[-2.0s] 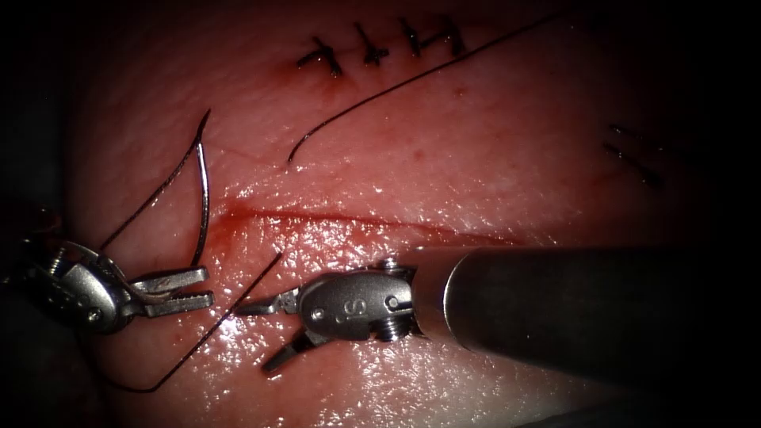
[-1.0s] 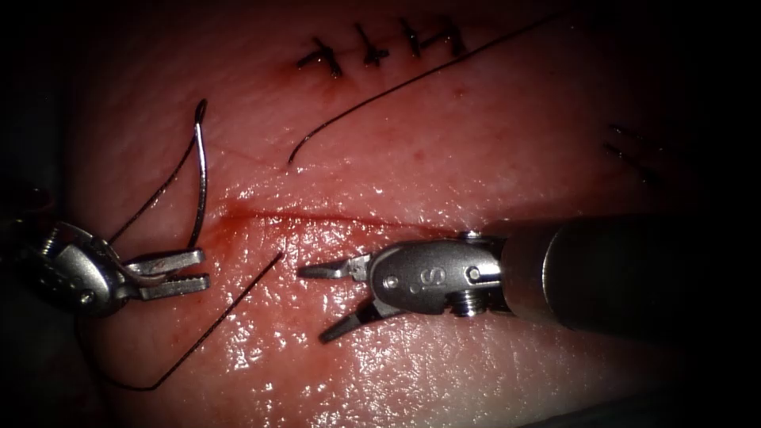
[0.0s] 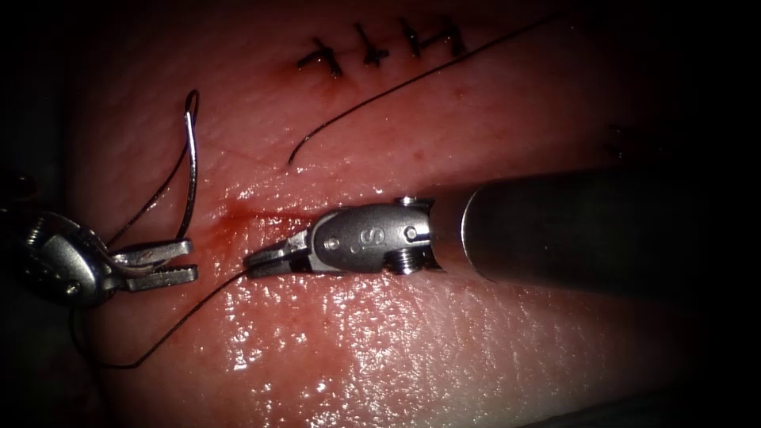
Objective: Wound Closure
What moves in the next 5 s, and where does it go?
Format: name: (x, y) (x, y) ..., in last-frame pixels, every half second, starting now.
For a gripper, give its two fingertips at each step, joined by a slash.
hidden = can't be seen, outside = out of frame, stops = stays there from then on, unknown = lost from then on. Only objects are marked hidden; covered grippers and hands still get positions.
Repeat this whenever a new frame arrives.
curved suture needle: (193, 176) (191, 171) (190, 167) (190, 163) (189, 162) (188, 162) (187, 159) (186, 157) (173, 161) stops
black suture thread: (235, 278) (238, 304) (246, 316) (259, 324) (306, 309) (350, 296) (335, 312) (321, 327) (322, 332) (324, 337) (326, 342)
left gripper: (190, 246)/(196, 273) (188, 240)/(194, 267) (188, 235)/(193, 262) (188, 231)/(193, 257) (187, 230)/(191, 257) (185, 229)/(190, 257) (185, 226)/(190, 253) (183, 223)/(188, 250) (168, 229)/(174, 255) stops
right gripper: (245, 262)/(247, 273) (247, 290)/(249, 302) outside outside outside (293, 406)/(310, 426) (382, 340)/(398, 393) (459, 276)/(474, 358) (358, 224)/(375, 296) (291, 228)/(310, 295) (273, 253)/(290, 292)

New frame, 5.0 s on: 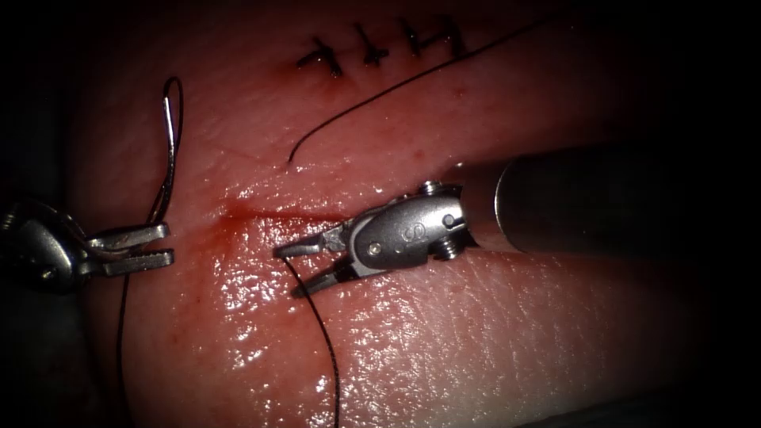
black suture thread: (329, 341) (275, 347) (270, 350) (266, 352) (264, 355) (282, 351) (282, 351) (282, 351) (285, 351) (286, 351) (274, 355)
right gripper: (274, 252)/(291, 294) (268, 262)/(272, 272) (260, 331)/(264, 337) (253, 400)/(256, 402) outside (307, 426)/(325, 426) (448, 364)/(473, 426) (368, 260)/(390, 327) (306, 233)/(330, 297) (270, 236)/(290, 287) (271, 274)/(276, 286)

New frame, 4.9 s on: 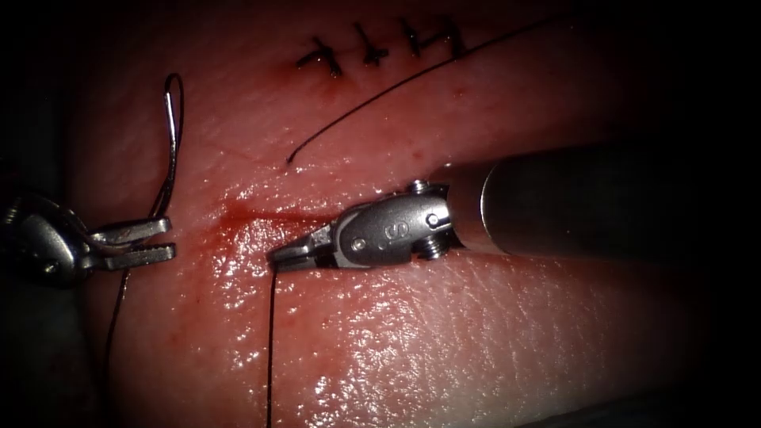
black suture thread: (271, 353) (285, 360) (293, 359) (297, 355) (302, 351) (308, 351) (314, 351) (317, 351) (315, 352) (313, 353) (309, 364)
left gripper: (169, 224)/(175, 251) (173, 224)/(178, 251) (175, 224)/(180, 251) (176, 226)/(180, 252) (177, 227)/(182, 253) (181, 225)/(185, 252) stops
right gripper: (269, 256)/(274, 267) (279, 347)/(285, 359) (292, 392)/(299, 400) (305, 412)/(314, 416) (319, 416)/(330, 421) (336, 355)/(350, 384) (353, 294)/(370, 347) (346, 260)/(363, 318) (306, 266)/(317, 301) (265, 272)/(270, 284) (275, 326)/(281, 338)

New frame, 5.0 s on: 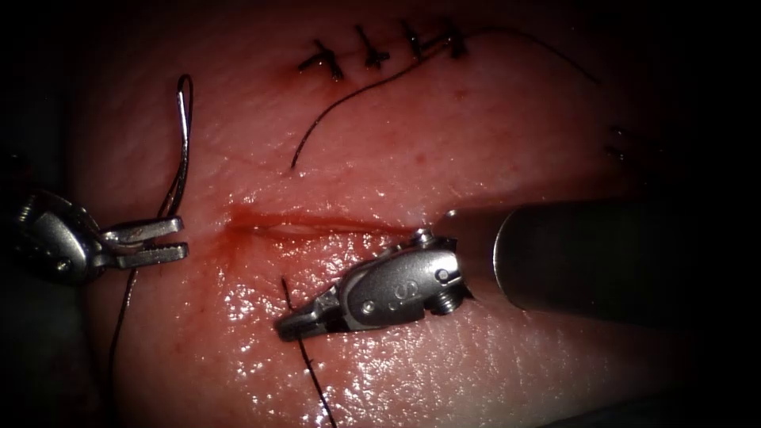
black suture thread: (309, 364) (284, 354) (289, 354) (301, 352) (331, 345) (334, 344) (334, 344) (339, 344) (348, 344) (347, 345) (318, 346)
right gripper: (275, 326)/(281, 338) (278, 426)/(284, 426) outside outside outside (497, 404)/(516, 413) (427, 286)/(446, 338) (358, 245)/(380, 307) (295, 233)/(321, 292) (271, 257)/(281, 278) (265, 308)/(271, 320)

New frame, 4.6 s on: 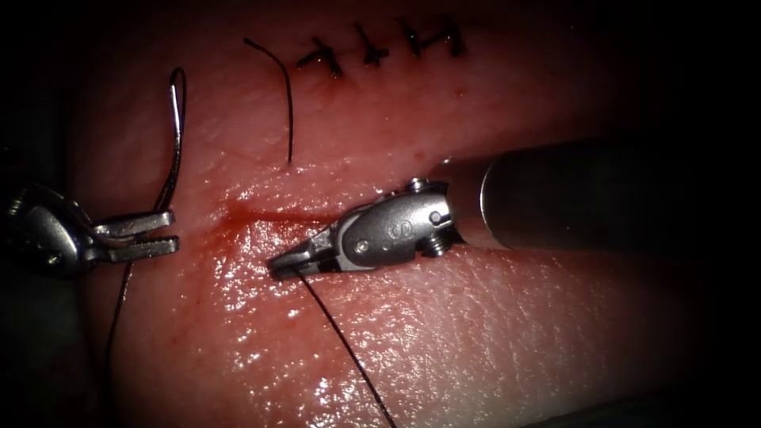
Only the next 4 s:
black suture thread: (346, 345) (312, 346) (277, 347) (279, 352) (281, 353) (285, 351) (309, 343) (345, 339) (354, 340)
right gripper: (268, 264)/(274, 276) (265, 319)/(271, 331) (262, 374)/(268, 386) (266, 409)/(272, 416) (273, 426)/(279, 426) (275, 426)/(284, 426) (308, 423)/(328, 426) (378, 398)/(403, 426) (418, 370)/(436, 426)

